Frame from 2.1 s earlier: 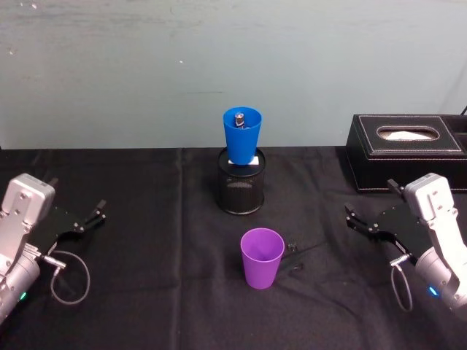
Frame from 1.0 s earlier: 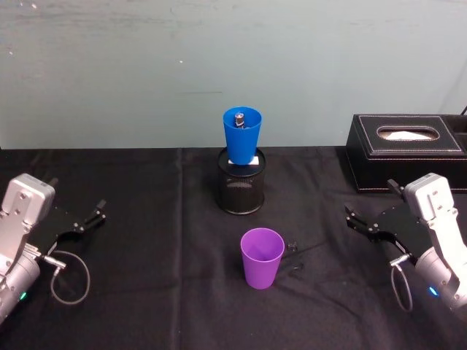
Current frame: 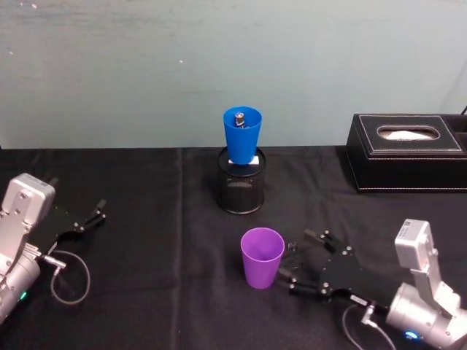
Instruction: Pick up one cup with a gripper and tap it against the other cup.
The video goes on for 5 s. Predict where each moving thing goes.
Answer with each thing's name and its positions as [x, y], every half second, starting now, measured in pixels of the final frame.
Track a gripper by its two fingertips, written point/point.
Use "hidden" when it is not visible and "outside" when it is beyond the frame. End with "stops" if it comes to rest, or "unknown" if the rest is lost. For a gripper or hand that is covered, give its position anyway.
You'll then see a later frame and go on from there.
purple plastic cup: [262, 257] [261, 257] [261, 257] [260, 257] [258, 257] [258, 258] [259, 250] [259, 214] [259, 186] [258, 188] [258, 193]
robot's right gripper: [281, 272]/[306, 235] [262, 274]/[285, 238] [250, 267]/[273, 233] [237, 267]/[260, 232] [235, 266]/[257, 232] [237, 262]/[254, 235] [238, 258]/[256, 231] [239, 216]/[257, 190] [236, 178]/[256, 153] [235, 190]/[254, 167] [235, 190]/[254, 167]

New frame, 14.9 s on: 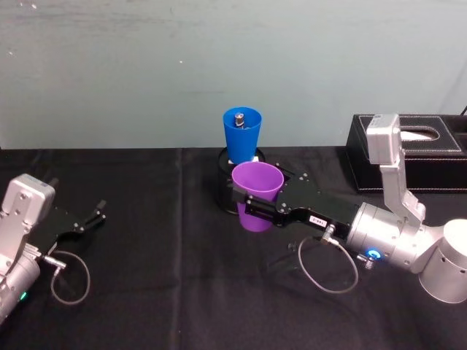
purple plastic cup: [257, 195] [251, 183] [246, 171] [247, 161] [250, 152] [252, 145] stops
robot's right gripper: [234, 193]/[253, 169] [229, 184]/[248, 164] [224, 168]/[242, 147] [227, 154]/[246, 136] [230, 146]/[250, 129] [231, 137]/[252, 122] stops

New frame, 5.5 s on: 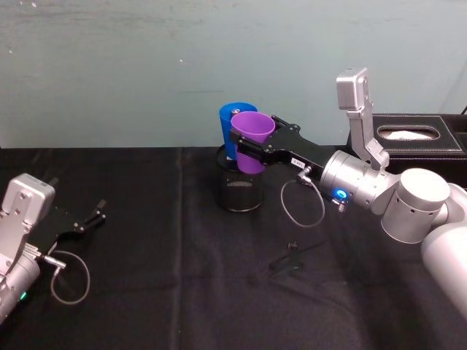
purple plastic cup: [252, 141] [252, 141] [252, 141] [252, 141] [252, 141] [251, 142] [248, 149] [247, 176] [255, 218] [265, 247] [266, 258]
robot's right gripper: [231, 135]/[252, 119] [231, 134]/[252, 119] [231, 135]/[252, 119] [231, 135]/[252, 119] [231, 135]/[252, 119] [231, 135]/[252, 119] [227, 141]/[247, 124] [223, 170]/[243, 148] [234, 220]/[254, 194] [240, 254]/[261, 227] [243, 258]/[265, 234]

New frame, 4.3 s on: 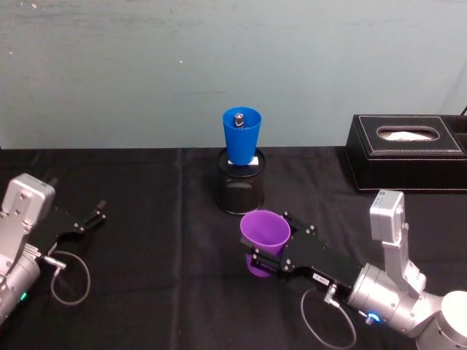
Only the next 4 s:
purple plastic cup: [264, 242] [265, 255] [266, 260] stops
robot's right gripper: [242, 243]/[262, 217] [243, 258]/[264, 233] [243, 259]/[265, 235] [240, 264]/[269, 231] [241, 248]/[271, 215] [278, 216]/[314, 187] [321, 214]/[361, 198] [324, 222]/[363, 208] [324, 221]/[364, 206]

